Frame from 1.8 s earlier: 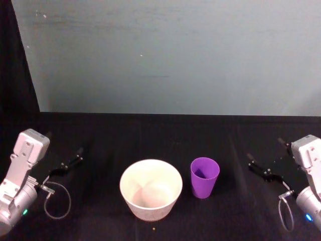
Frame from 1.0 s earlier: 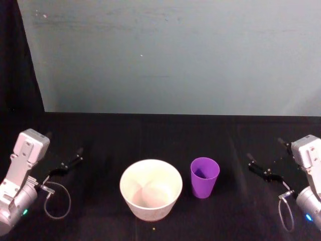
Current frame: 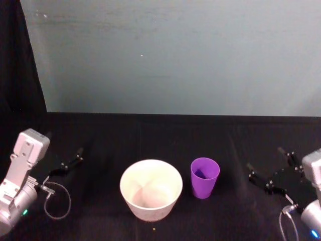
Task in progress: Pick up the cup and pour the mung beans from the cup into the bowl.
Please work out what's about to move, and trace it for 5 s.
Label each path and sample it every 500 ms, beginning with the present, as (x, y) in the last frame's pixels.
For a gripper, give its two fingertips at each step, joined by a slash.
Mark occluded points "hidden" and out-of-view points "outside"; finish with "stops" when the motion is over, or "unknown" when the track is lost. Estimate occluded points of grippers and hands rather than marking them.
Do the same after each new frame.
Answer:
robot's right gripper: (251, 167)/(280, 152) (236, 189)/(263, 173) (227, 199)/(253, 180) (221, 206)/(247, 189) (212, 200)/(236, 183) (205, 197)/(229, 179) (198, 192)/(222, 174) (193, 186)/(217, 170) (191, 183)/(214, 167) (188, 181)/(211, 166) (189, 180)/(210, 166)

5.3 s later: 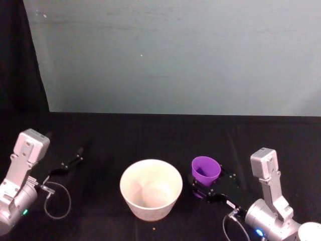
purple plastic cup: (206, 176) (209, 168) (225, 134) (233, 113) (237, 104) stops
robot's right gripper: (191, 179)/(208, 167) (194, 172)/(211, 160) (209, 139)/(228, 126) (217, 110)/(237, 96) (219, 106)/(239, 92) stops

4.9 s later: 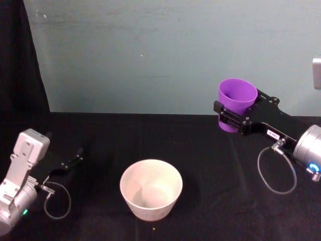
purple plastic cup: (236, 104) (236, 104) (236, 104) (236, 104) (236, 104) (236, 104) (227, 105) (208, 115) (198, 134) (191, 145) (186, 150)
robot's right gripper: (218, 107)/(239, 93) (218, 107)/(239, 93) (218, 107)/(239, 93) (218, 107)/(239, 93) (218, 107)/(239, 93) (218, 107)/(239, 93) (214, 105)/(234, 91) (190, 123)/(207, 104) (190, 150)/(196, 125) (186, 159)/(186, 134) (184, 162)/(180, 138)

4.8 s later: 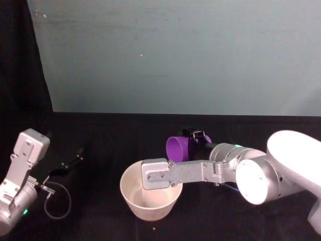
purple plastic cup: (188, 148) (185, 152) (182, 154) (182, 152) (181, 150) (184, 145) (198, 129) (209, 128) (212, 136) (211, 144) (210, 151)
green mung beans: hidden (177, 161) (170, 167) (163, 177) (156, 187) (150, 195) stops
robot's right gripper: (185, 161)/(182, 136) (183, 164)/(177, 140) (183, 166)/(173, 144) (182, 166)/(169, 145) (184, 160)/(167, 143) (184, 159)/(171, 138) (191, 140)/(197, 114) (202, 130)/(220, 112) (199, 146)/(216, 132) (197, 146)/(214, 131) (200, 156)/(216, 142)

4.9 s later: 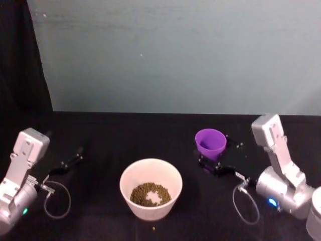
purple plastic cup: (210, 150) (211, 157) (212, 164) (212, 170) stops
robot's right gripper: (197, 154)/(214, 140) (199, 165)/(216, 152) (198, 169)/(213, 158) (199, 173)/(214, 161) (199, 173)/(215, 160) (196, 175)/(218, 159) (198, 168)/(221, 151) (213, 150)/(240, 137) (243, 149)/(274, 141) (247, 152)/(279, 145) (247, 152)/(279, 144)

